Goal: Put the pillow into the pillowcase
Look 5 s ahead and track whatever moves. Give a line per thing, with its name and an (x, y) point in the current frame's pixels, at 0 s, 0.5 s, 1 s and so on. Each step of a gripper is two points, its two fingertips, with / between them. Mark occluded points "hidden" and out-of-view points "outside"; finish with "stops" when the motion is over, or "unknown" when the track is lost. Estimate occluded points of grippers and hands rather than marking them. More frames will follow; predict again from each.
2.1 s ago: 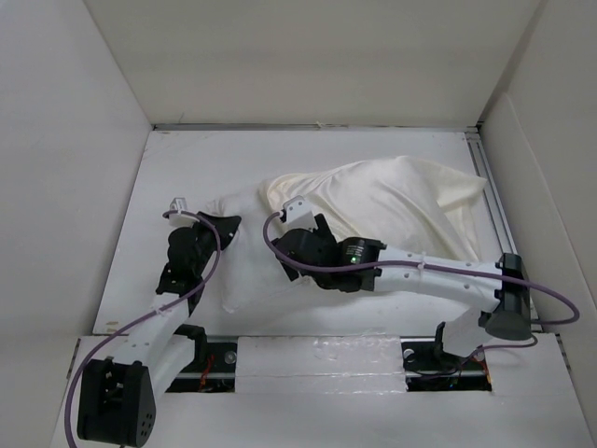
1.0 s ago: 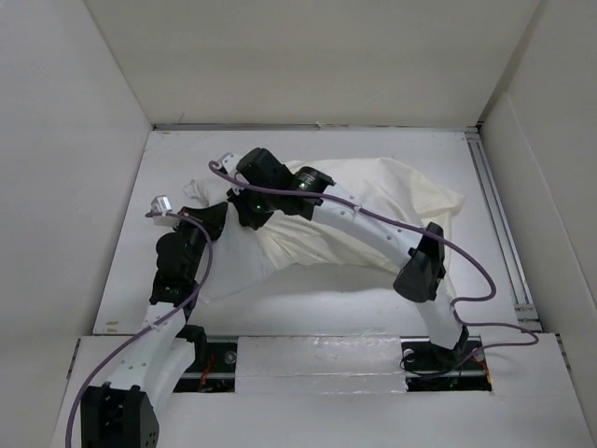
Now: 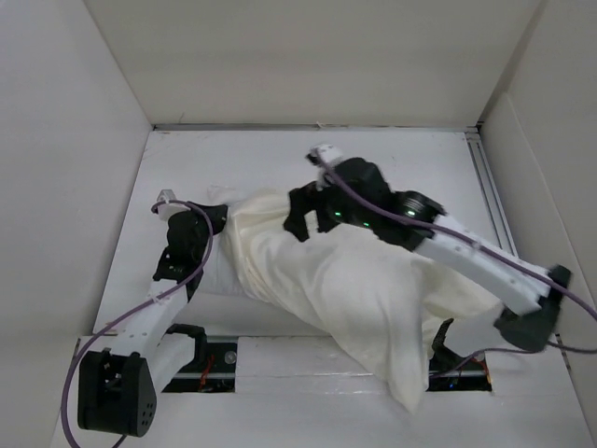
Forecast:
white pillow: (312, 268) (307, 256) (297, 223) (308, 198) (309, 198) (303, 185) (303, 185) (301, 188) (301, 189) (310, 191) (320, 193)
cream pillowcase: (356, 285) (348, 269) (347, 220) (338, 172) (342, 171) (340, 156) (338, 156) (339, 162) (340, 162) (351, 172) (363, 182)
robot's left gripper: (223, 206)/(223, 205) (221, 204)/(222, 203) (217, 207)/(217, 206) (226, 234)/(246, 219) (232, 247)/(252, 236) (236, 238)/(256, 230) (269, 228)/(272, 227) (316, 232)/(317, 232) (290, 224)/(311, 219) (253, 256)/(275, 238) (270, 256)/(271, 255)
robot's right gripper: (283, 227)/(311, 210) (343, 294)/(369, 287) (332, 202)/(362, 200) (339, 209)/(370, 200) (313, 259)/(335, 247) (315, 208)/(321, 206) (307, 210)/(307, 210) (303, 229)/(304, 229) (320, 226)/(320, 226) (325, 219)/(325, 219) (299, 251)/(299, 251)

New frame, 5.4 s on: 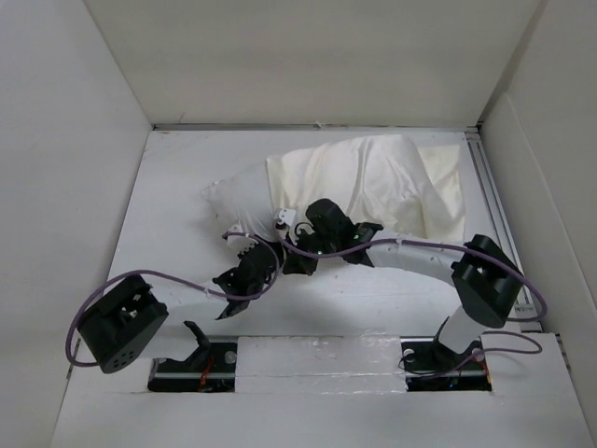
white pillow: (326, 195) (353, 221) (375, 241) (377, 241) (366, 231) (357, 224) (358, 233) (375, 249) (375, 250) (373, 249) (354, 228)
cream pillowcase: (371, 189) (398, 224) (418, 250) (418, 250) (407, 235) (400, 224) (408, 237) (427, 254) (425, 254) (422, 252) (377, 226)
robot's left gripper: (281, 244)/(282, 243) (283, 245)/(304, 229) (240, 233)/(259, 210) (290, 176)/(308, 163) (316, 190)/(316, 189) (284, 173)/(284, 172) (297, 178)/(298, 179) (315, 203)/(316, 205) (311, 206)/(313, 208) (312, 206)/(313, 207) (310, 178)/(312, 179)
robot's right gripper: (281, 274)/(281, 274) (289, 286)/(301, 259) (358, 227)/(391, 223) (413, 216)/(442, 235) (376, 200)/(406, 203) (357, 197)/(389, 189) (368, 192)/(402, 185) (353, 177)/(384, 174) (361, 181)/(366, 180) (341, 180)/(341, 180) (233, 160)/(233, 160)

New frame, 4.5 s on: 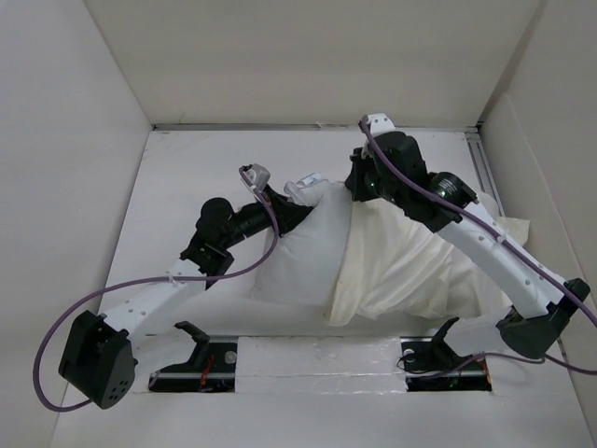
white pillow: (374, 250) (355, 229) (350, 204) (348, 211) (345, 211) (345, 211) (338, 233) (335, 247) (328, 233) (295, 199) (302, 196)
cream pillowcase: (424, 253) (377, 227) (373, 196) (367, 203) (362, 199) (363, 201) (361, 228) (353, 247) (345, 230) (298, 194) (302, 189)
robot's left gripper: (312, 206)/(313, 207) (311, 181)/(312, 183) (299, 157)/(302, 158) (273, 187)/(276, 187) (268, 184)/(270, 183) (263, 185)/(265, 184) (248, 189)/(250, 187) (238, 197)/(240, 195) (225, 199)/(226, 197) (227, 220)/(229, 218) (234, 258)/(256, 241)
robot's right gripper: (346, 181)/(346, 181) (235, 161)/(235, 161) (237, 153)/(257, 142) (353, 163)/(387, 155) (308, 301)/(334, 278) (321, 270)/(321, 270) (238, 307)/(238, 307) (293, 305)/(316, 279) (337, 284)/(367, 280) (349, 207)/(379, 208) (338, 282)/(364, 269)

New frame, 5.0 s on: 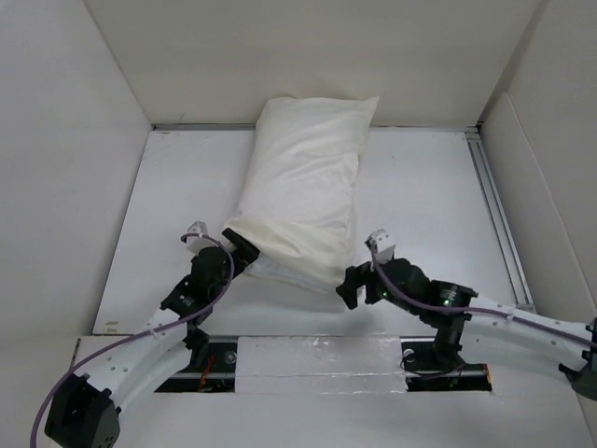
white pillow: (302, 196) (302, 195) (302, 193) (302, 192) (303, 191) (304, 192) (307, 193) (309, 192) (314, 188) stops
cream pillowcase: (302, 189) (302, 189) (302, 187) (302, 184) (303, 180) (305, 177) (308, 175) (311, 175) (316, 170) (319, 172) (319, 177)
robot's left gripper: (234, 258)/(257, 241) (233, 261)/(257, 246) (228, 260)/(254, 244) (228, 256)/(254, 241) (224, 257)/(251, 242) (226, 260)/(252, 244) (238, 267)/(262, 252) (236, 269)/(257, 252) (240, 249)/(260, 236) (239, 235)/(263, 224) (247, 232)/(272, 227)
robot's right gripper: (337, 287)/(362, 274) (337, 284)/(367, 275) (334, 278)/(357, 267) (345, 274)/(348, 272) (349, 264)/(349, 264) (360, 257)/(360, 257) (383, 237)/(383, 237) (388, 232)/(388, 232) (385, 230)/(385, 230) (384, 233)/(384, 233) (377, 237)/(377, 237)

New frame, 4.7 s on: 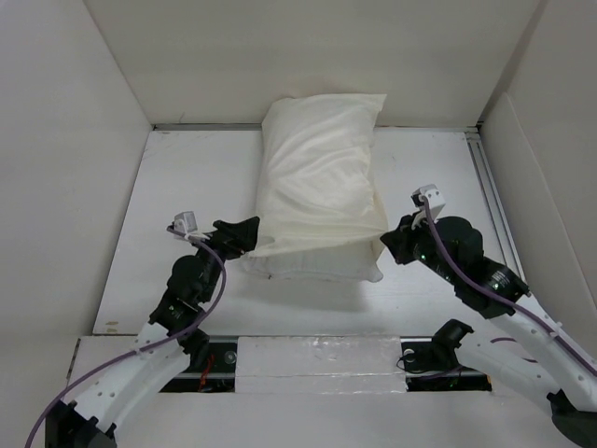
white pillow: (317, 189) (319, 189) (319, 189) (318, 189) (318, 191) (320, 188) (326, 180) (326, 175) (326, 178) stops
cream pillowcase: (319, 175) (319, 178) (318, 183) (316, 186) (317, 193) (319, 189) (327, 181) (328, 176) (328, 178) stops
robot's left gripper: (234, 225)/(258, 217) (246, 235)/(268, 235) (239, 266)/(262, 253) (258, 251)/(259, 250) (258, 251)/(259, 251) (258, 251)/(262, 250) (249, 249)/(269, 246) (251, 273)/(272, 266) (258, 265)/(276, 258) (288, 281)/(298, 281) (300, 308)/(324, 297)
robot's right gripper: (381, 235)/(381, 235) (372, 234)/(372, 234) (381, 223)/(415, 221) (343, 289)/(372, 276) (293, 326)/(310, 305) (301, 257)/(301, 257) (320, 242)/(320, 242) (325, 228)/(325, 228) (304, 225)/(331, 221) (306, 217)/(335, 212) (324, 214)/(353, 208)

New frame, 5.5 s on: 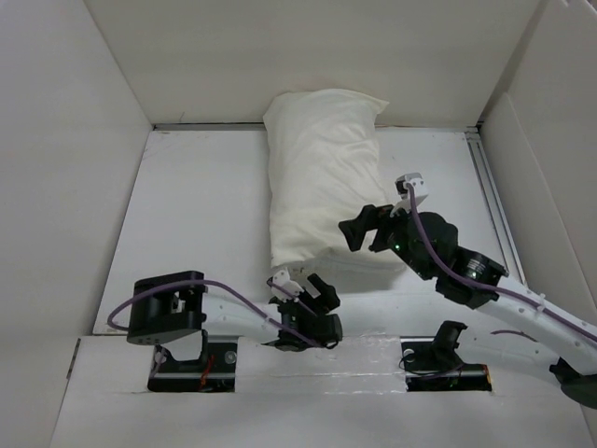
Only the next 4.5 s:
white pillow: (326, 181) (326, 181) (326, 181) (326, 181) (326, 181) (326, 181) (326, 181) (320, 184) (313, 186) (310, 188)
cream pillowcase: (328, 182) (328, 182) (328, 182) (328, 182) (328, 182) (328, 182) (328, 182) (321, 183) (312, 184) (309, 185)
robot's left gripper: (303, 304)/(330, 289) (271, 313)/(297, 297) (257, 298)/(283, 281) (257, 275)/(282, 263) (275, 275)/(279, 273) (259, 270)/(279, 261) (265, 260)/(271, 258) (263, 249)/(264, 248) (227, 226)/(228, 225) (226, 226)/(227, 225)
robot's right gripper: (341, 221)/(370, 215) (354, 225)/(382, 218) (351, 230)/(378, 221) (354, 236)/(380, 226) (356, 236)/(383, 226) (363, 249)/(391, 240) (362, 250)/(391, 242) (369, 255)/(398, 254) (354, 273)/(383, 269) (341, 286)/(370, 275)

